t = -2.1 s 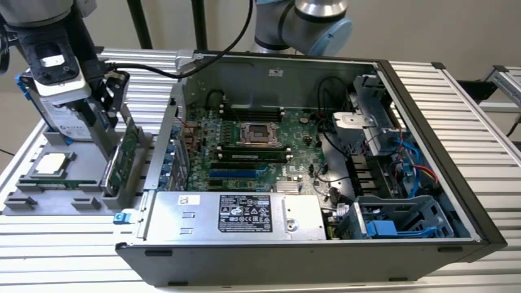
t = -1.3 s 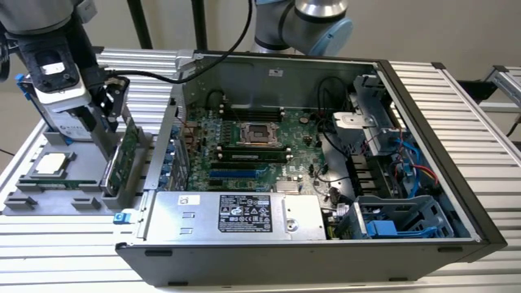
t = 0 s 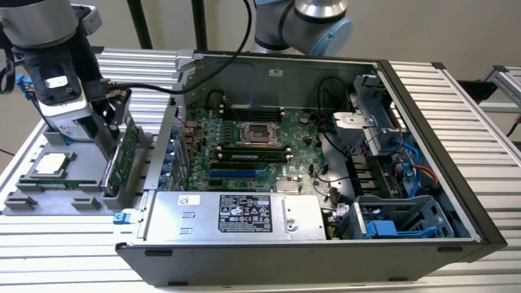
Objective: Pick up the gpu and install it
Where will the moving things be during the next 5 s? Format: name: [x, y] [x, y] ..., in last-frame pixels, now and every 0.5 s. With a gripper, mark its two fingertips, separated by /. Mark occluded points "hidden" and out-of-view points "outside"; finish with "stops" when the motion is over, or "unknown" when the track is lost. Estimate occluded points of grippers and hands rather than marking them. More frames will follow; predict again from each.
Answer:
gripper: [130, 134]/[78, 129] [130, 136]/[78, 132] [131, 137]/[79, 132] [131, 138]/[79, 133] [132, 140]/[81, 136] [133, 143]/[83, 139] [135, 146]/[85, 141] [135, 148]/[86, 144] [136, 150]/[87, 145] stops

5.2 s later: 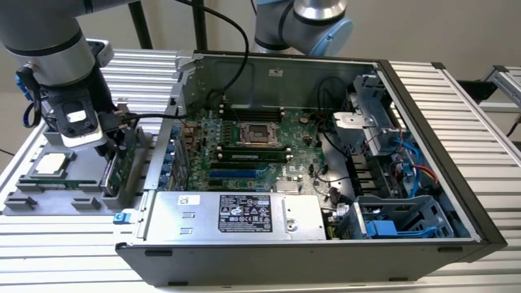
gripper: [137, 153]/[89, 148] [138, 154]/[90, 149] [138, 155]/[91, 151] [139, 157]/[92, 152] [140, 159]/[93, 154] [140, 160]/[93, 155] [140, 160]/[93, 155] [119, 162]/[119, 162] stops

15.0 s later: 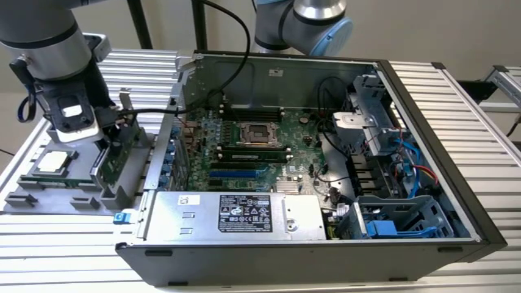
green graphics card: [116, 147] [115, 147] [115, 146] [114, 145] [114, 144] [113, 143] [113, 143] [113, 143] [113, 143] [114, 140] [113, 136]
gripper: [114, 151]/[114, 151] [113, 151]/[113, 151] [113, 150]/[113, 150] [112, 149]/[112, 149] [112, 148]/[112, 148] [111, 147]/[111, 147] [111, 147]/[111, 147] [111, 147]/[111, 147] [111, 147]/[111, 147] [112, 143]/[112, 143] [111, 139]/[111, 139]

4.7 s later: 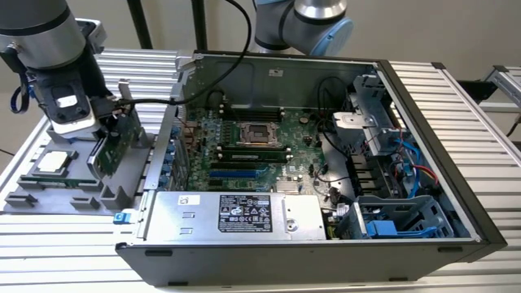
green graphics card: [114, 139] [113, 135] [111, 129] [109, 124] [107, 119] [106, 115] [105, 114] [105, 112] stops
gripper: [112, 141]/[112, 141] [110, 137]/[110, 137] [109, 132]/[109, 132] [107, 127]/[107, 127] [105, 122]/[105, 122] [104, 118]/[104, 118] [103, 117]/[103, 117] stops

